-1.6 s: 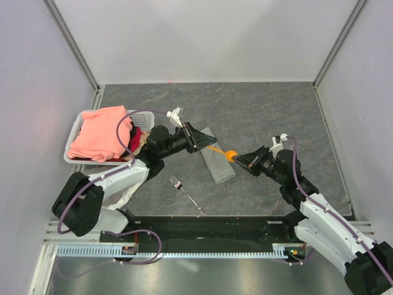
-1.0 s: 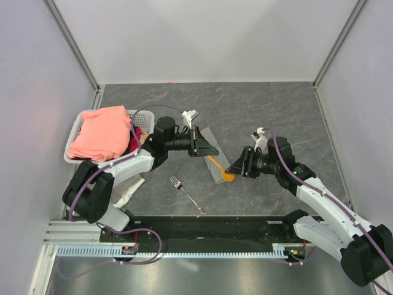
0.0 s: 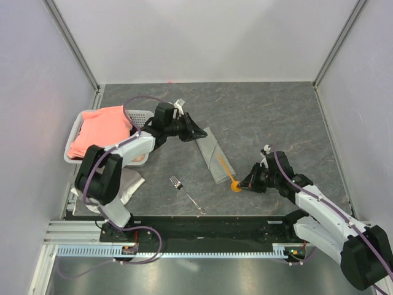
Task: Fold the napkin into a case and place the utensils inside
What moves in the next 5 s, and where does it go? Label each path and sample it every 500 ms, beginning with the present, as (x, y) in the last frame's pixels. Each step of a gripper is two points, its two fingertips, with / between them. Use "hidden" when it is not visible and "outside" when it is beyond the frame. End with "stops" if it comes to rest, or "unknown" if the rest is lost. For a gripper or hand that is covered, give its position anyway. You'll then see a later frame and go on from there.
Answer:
orange spoon: (230, 175) (229, 173) (228, 171) (227, 169) (226, 168) (226, 167) (224, 166) (221, 160) (218, 154) stops
robot's left gripper: (206, 135)/(207, 134) (210, 130)/(210, 130) (206, 133)/(206, 133) (206, 136)/(206, 136) (206, 136)/(206, 136) (206, 136)/(206, 136) (206, 136)/(206, 136) (206, 136)/(206, 136) (206, 136)/(206, 136) (196, 132)/(205, 127) (172, 176)/(182, 172)
robot's right gripper: (238, 186)/(238, 186) (238, 182)/(238, 182) (236, 181)/(236, 181) (233, 177)/(233, 177) (234, 176)/(234, 176) (235, 178)/(235, 178) (233, 177)/(233, 177) (228, 171)/(228, 171) (225, 163)/(225, 163) (224, 158)/(233, 162) (223, 161)/(236, 159)

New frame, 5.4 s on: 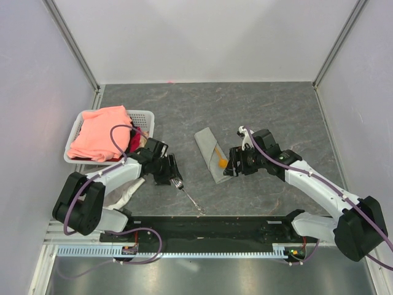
silver fork: (187, 195) (189, 189) (190, 183) (189, 189) (188, 196) (190, 196) (197, 180) (204, 164) (203, 173) (201, 182) (201, 185)
robot's left gripper: (171, 183)/(182, 179) (177, 178)/(177, 178) (177, 160)/(177, 160) (178, 159)/(178, 159) (189, 169)/(189, 169) (194, 169)/(194, 169) (188, 169)/(194, 173) (203, 182)/(203, 182) (195, 193)/(195, 193) (192, 199)/(192, 199) (192, 203)/(192, 203)
robot's right gripper: (224, 173)/(236, 171) (219, 179)/(231, 176) (197, 184)/(206, 179) (187, 189)/(194, 185) (193, 180)/(199, 176) (186, 184)/(186, 184) (203, 160)/(203, 160) (206, 151)/(209, 152) (213, 157)/(220, 154) (215, 169)/(217, 167) (213, 171)/(215, 169)

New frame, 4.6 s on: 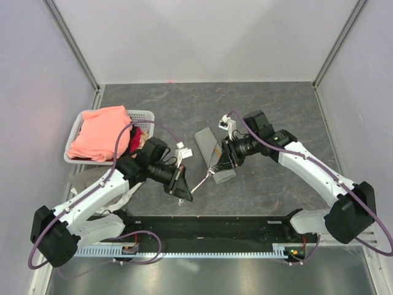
silver fork: (201, 183) (201, 186) (200, 186) (199, 168) (197, 150) (198, 157) (199, 163) (216, 165) (226, 171) (227, 173) (225, 170)
robot's left gripper: (192, 199)/(192, 199) (192, 203)/(192, 203) (188, 199)/(192, 201) (178, 167)/(184, 166) (187, 149)/(190, 147) (195, 146)/(195, 146) (195, 153)/(195, 153) (191, 144)/(195, 141) (200, 137)/(200, 137) (206, 128)/(206, 128) (204, 135)/(204, 135)
robot's right gripper: (215, 170)/(217, 168) (213, 173)/(214, 172) (213, 176)/(213, 176) (219, 163)/(219, 163) (216, 154)/(216, 154) (211, 163)/(215, 164) (213, 173)/(213, 173) (223, 178)/(223, 178) (240, 183)/(240, 183) (238, 185)/(238, 185) (235, 182)/(235, 182)

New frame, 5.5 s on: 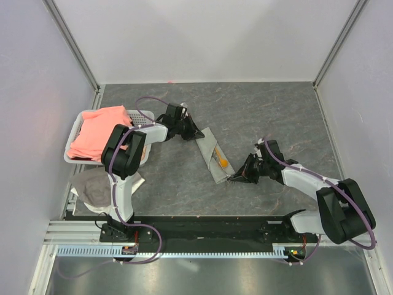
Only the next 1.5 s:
silver fork: (222, 168) (215, 160) (211, 155) (211, 155)
robot's left gripper: (204, 136)/(204, 136) (205, 137)/(205, 137) (204, 136)/(204, 136) (199, 131)/(207, 126)
robot's right gripper: (231, 178)/(231, 178) (225, 170)/(225, 170) (219, 165)/(219, 165) (218, 162)/(224, 167)

